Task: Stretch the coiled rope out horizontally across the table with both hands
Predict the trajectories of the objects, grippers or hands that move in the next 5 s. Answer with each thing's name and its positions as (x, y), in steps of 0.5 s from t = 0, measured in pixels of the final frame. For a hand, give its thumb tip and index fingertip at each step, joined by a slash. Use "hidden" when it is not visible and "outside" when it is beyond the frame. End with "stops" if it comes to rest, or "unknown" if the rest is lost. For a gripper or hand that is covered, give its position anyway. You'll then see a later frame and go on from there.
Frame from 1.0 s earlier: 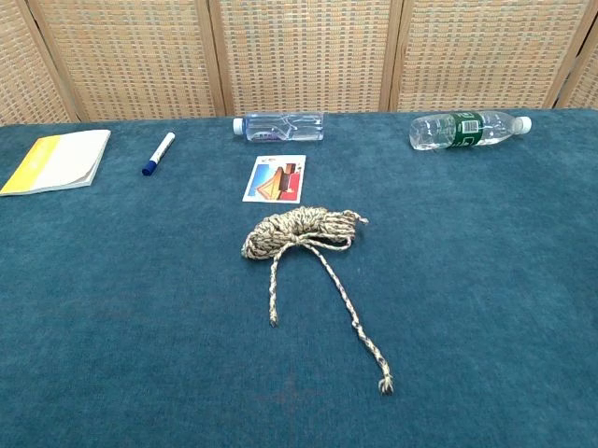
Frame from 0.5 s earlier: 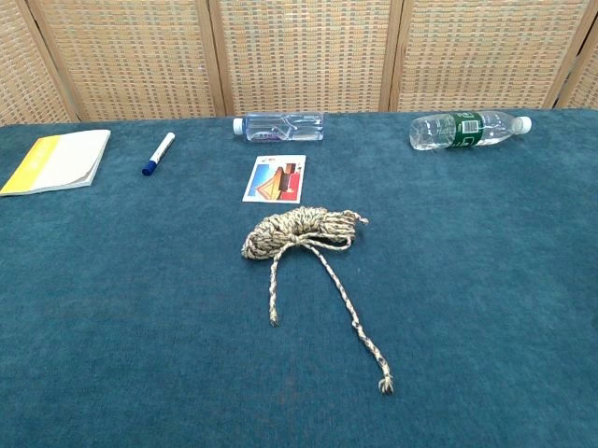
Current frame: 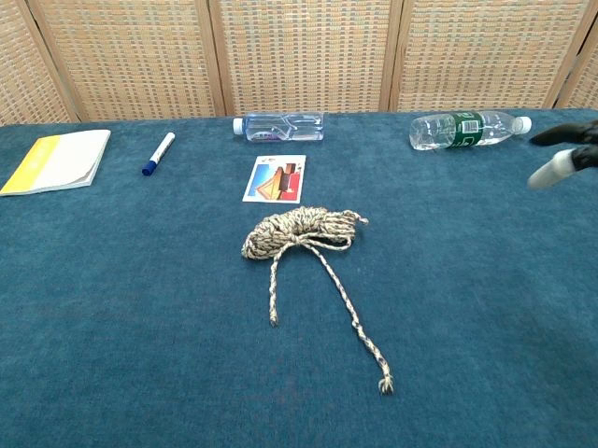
right robot hand: (596, 247)/(531, 184) (462, 333)/(394, 299) (421, 369)/(374, 347) (397, 384)/(363, 371) (378, 385)/(353, 375) (374, 376)/(354, 369) (389, 372)/(373, 365) (391, 373)/(377, 370) (390, 361)/(383, 362) (399, 328)/(391, 326) (434, 291)/(426, 289)

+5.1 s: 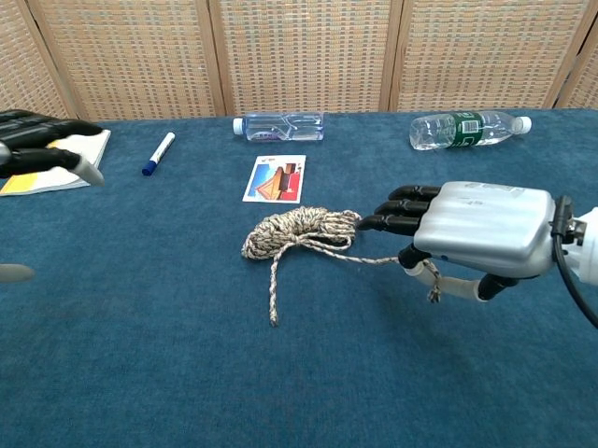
left robot hand: (32, 273)/(101, 182) (181, 276)/(225, 233) (235, 291)/(270, 266) (254, 305)/(281, 288) (266, 308)/(285, 298) (272, 305)/(281, 299) (269, 300)/(274, 295) (230, 266)/(236, 260) (141, 206)/(146, 199) (81, 182)/(84, 176) (55, 189)/(73, 141)
right robot hand: (441, 284)/(433, 282) (444, 284)/(436, 282) (443, 286)/(436, 284) (443, 289)/(436, 287) (445, 290)/(438, 289) (448, 290)/(441, 289) (450, 289)/(443, 287) (457, 272)/(450, 270) (494, 229)/(488, 227) (544, 207)/(538, 205) (572, 197)/(538, 169)

